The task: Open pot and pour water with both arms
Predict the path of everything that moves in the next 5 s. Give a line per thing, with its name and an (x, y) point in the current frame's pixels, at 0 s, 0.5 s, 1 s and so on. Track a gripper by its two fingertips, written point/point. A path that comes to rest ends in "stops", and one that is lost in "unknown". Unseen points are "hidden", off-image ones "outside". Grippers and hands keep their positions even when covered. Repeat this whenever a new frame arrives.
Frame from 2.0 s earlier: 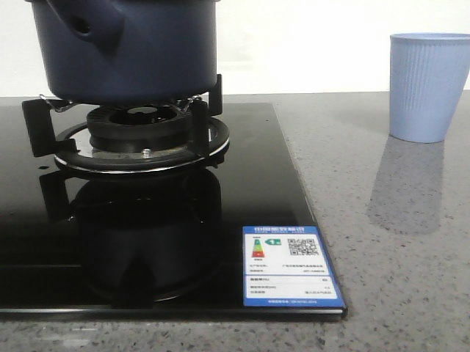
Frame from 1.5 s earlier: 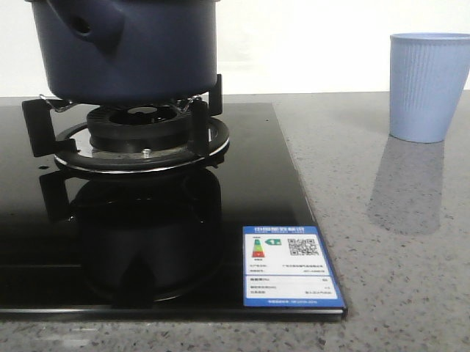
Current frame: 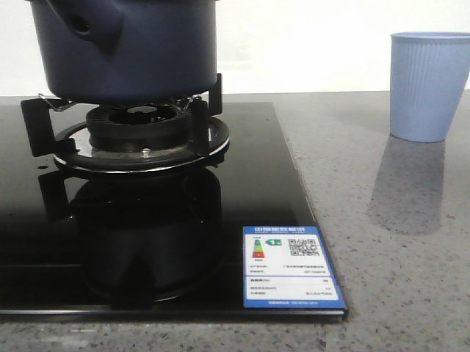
right gripper: outside outside outside outside outside outside outside outside outside (404, 89)/(453, 89) (393, 93)/(444, 91)

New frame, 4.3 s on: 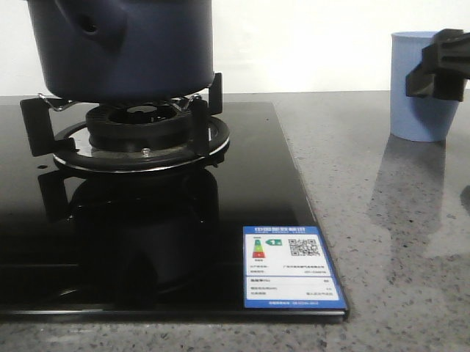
light blue ribbed cup: (427, 87) (426, 85) (424, 83) hidden hidden hidden (272, 1) hidden hidden hidden hidden
right gripper: (409, 88)/(457, 88) (397, 92)/(448, 90) (386, 95)/(438, 93) outside outside outside outside outside outside outside outside

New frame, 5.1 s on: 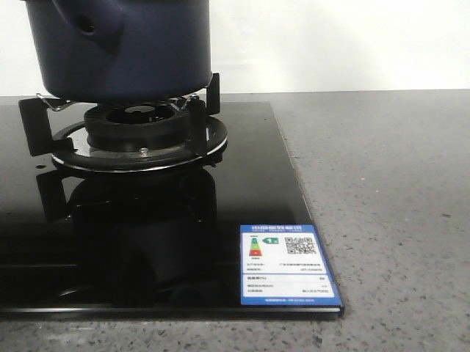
light blue ribbed cup: hidden hidden hidden hidden hidden (452, 37) (435, 44) (419, 51) (389, 69) (384, 75) (379, 82)
right gripper: outside outside outside outside outside (419, 42)/(465, 42) (400, 55)/(450, 52) (380, 68)/(434, 63) (352, 88)/(404, 80) (344, 90)/(398, 83) (336, 93)/(392, 87)

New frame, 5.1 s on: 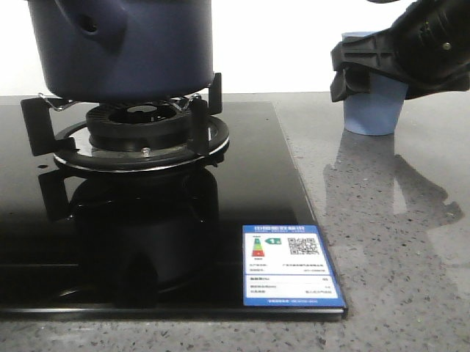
right gripper: (334, 93)/(391, 88) (380, 42)/(439, 38) outside outside outside outside outside outside outside outside outside

